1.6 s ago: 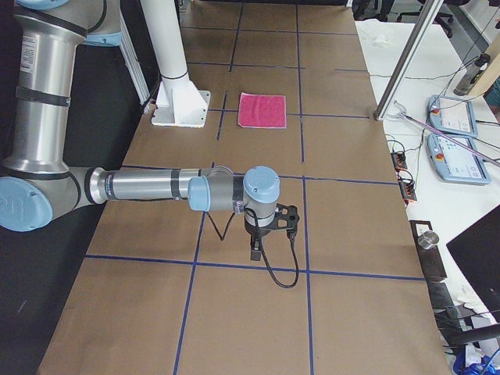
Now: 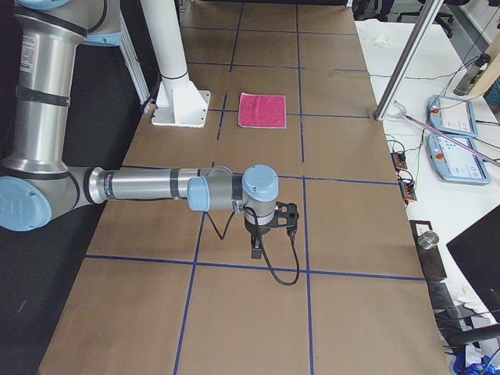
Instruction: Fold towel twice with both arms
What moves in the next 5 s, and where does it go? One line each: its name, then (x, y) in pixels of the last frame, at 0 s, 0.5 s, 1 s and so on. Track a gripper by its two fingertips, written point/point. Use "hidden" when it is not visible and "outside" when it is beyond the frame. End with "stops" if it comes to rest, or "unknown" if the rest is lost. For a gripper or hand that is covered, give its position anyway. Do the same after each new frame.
robot's left gripper: outside outside outside outside/(269, 5) (270, 13)/(267, 19) (265, 38)/(263, 44) (254, 58)/(255, 66) (246, 72)/(249, 80) stops
robot's right gripper: (258, 227)/(257, 254) (259, 225)/(259, 251) (262, 201)/(263, 225) (264, 169)/(264, 191) (260, 136)/(257, 155) (248, 116)/(242, 131) (240, 111)/(232, 124) (244, 117)/(235, 128) (245, 120)/(236, 129) (244, 120)/(236, 128) (241, 121)/(234, 128)

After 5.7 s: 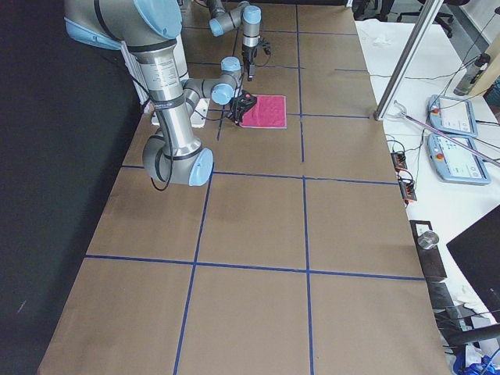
robot's left gripper: (245, 74)/(249, 82) (245, 74)/(249, 82) (244, 83)/(248, 92) (243, 91)/(246, 96) (242, 93)/(244, 97) (243, 95)/(243, 95) (242, 95)/(242, 95) (242, 94)/(242, 94) (243, 93)/(243, 93) (255, 90)/(255, 90) (269, 94)/(269, 94)
robot's right gripper: (241, 122)/(237, 126) (240, 123)/(238, 126) (239, 124)/(239, 124) (239, 122)/(239, 122) (239, 122)/(239, 122) (239, 122)/(239, 122) (238, 122)/(238, 122) (234, 120)/(234, 120) (236, 118)/(236, 118) (256, 118)/(256, 118) (271, 119)/(271, 119)

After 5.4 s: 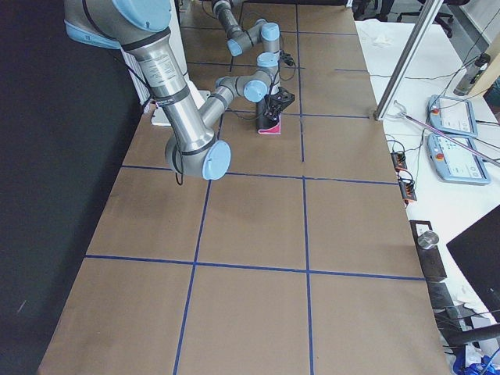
robot's left gripper: (273, 96)/(273, 96) (279, 96)/(280, 96) (280, 91)/(287, 95) (271, 87)/(279, 92) (261, 94)/(269, 99) (259, 97)/(266, 102) (260, 99)/(265, 102) (264, 99)/(264, 99) (268, 92)/(268, 92) (272, 102)/(272, 102) (268, 115)/(269, 115)
robot's right gripper: (276, 122)/(276, 122) (279, 125)/(279, 125) (285, 119)/(278, 125) (287, 113)/(274, 125) (286, 116)/(273, 127) (286, 117)/(273, 128) (286, 117)/(273, 128) (286, 116)/(273, 128) (287, 116)/(274, 128) (289, 124)/(276, 137) (290, 130)/(277, 143)

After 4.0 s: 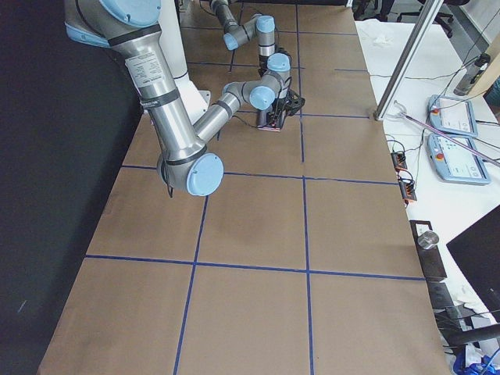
pink and grey towel: (270, 111) (271, 114) (271, 116) (271, 119) (271, 121) (272, 122) hidden hidden (272, 122) stops
robot's left gripper: (268, 92)/(268, 92) (272, 101)/(272, 101) (269, 115)/(269, 115) (267, 121)/(268, 122) (264, 117)/(269, 122) (263, 92)/(269, 99) (274, 60)/(275, 67) (281, 27)/(278, 34) (279, 0)/(275, 7) outside/(270, 4) outside/(273, 3)
robot's right gripper: (287, 116)/(274, 128) (289, 123)/(276, 137) (290, 130)/(277, 143) (289, 130)/(277, 144) (291, 130)/(278, 144) (296, 134)/(285, 149) (297, 148)/(289, 166) (286, 174)/(283, 196) (274, 198)/(273, 221) (267, 212)/(268, 236) (265, 219)/(267, 244)

